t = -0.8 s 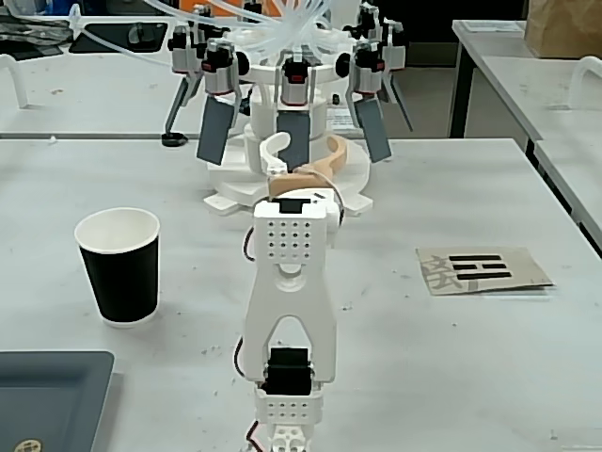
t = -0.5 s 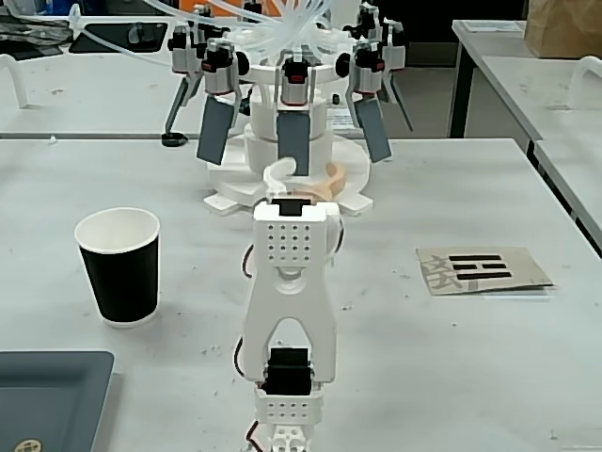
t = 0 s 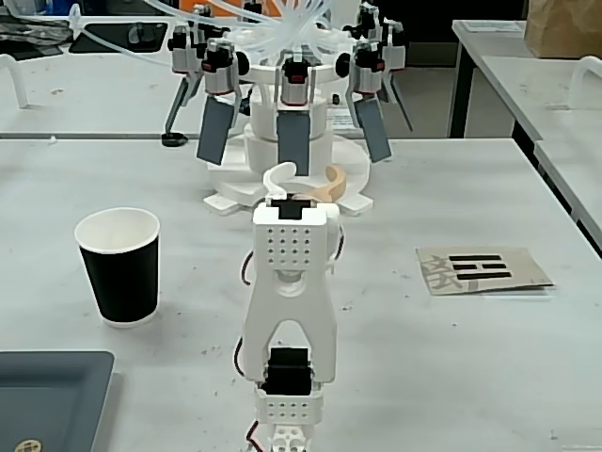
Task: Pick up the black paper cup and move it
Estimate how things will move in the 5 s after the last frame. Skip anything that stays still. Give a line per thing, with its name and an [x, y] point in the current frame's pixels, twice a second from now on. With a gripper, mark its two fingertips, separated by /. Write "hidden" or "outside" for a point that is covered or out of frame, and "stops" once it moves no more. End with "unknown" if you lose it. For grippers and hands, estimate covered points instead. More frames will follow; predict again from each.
white and tan robot gripper: [293, 168]/[330, 170] [293, 185]/[330, 187] [279, 201]/[331, 203] [218, 212]/[298, 199] [156, 223]/[264, 194] [94, 234]/[230, 189] [63, 264]/[193, 209] [53, 261]/[178, 208] [43, 259]/[164, 206] [35, 265]/[154, 214] [43, 260]/[148, 221]

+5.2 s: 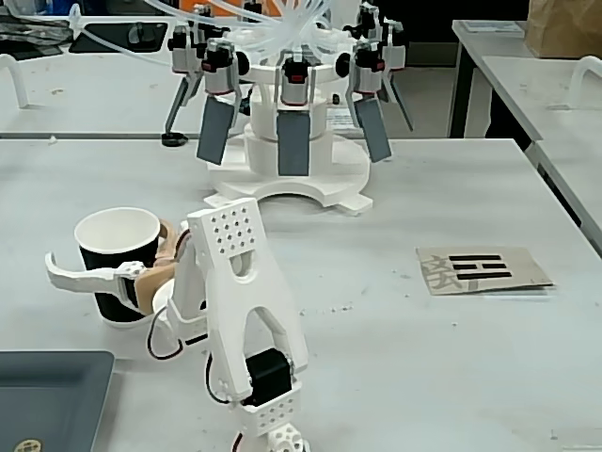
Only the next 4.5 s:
black paper cup: [120, 266] [126, 261] [130, 253] [133, 241] [141, 231] [164, 222] [206, 218] [253, 222] [280, 212] [293, 193]
white and tan robot gripper: [49, 255]/[147, 223] [82, 241]/[147, 226] [97, 229]/[146, 222] [100, 218]/[150, 211] [109, 205]/[160, 199] [134, 195]/[186, 190] [182, 187]/[234, 186] [232, 189]/[285, 190] [261, 180]/[312, 183] [277, 165]/[325, 168]

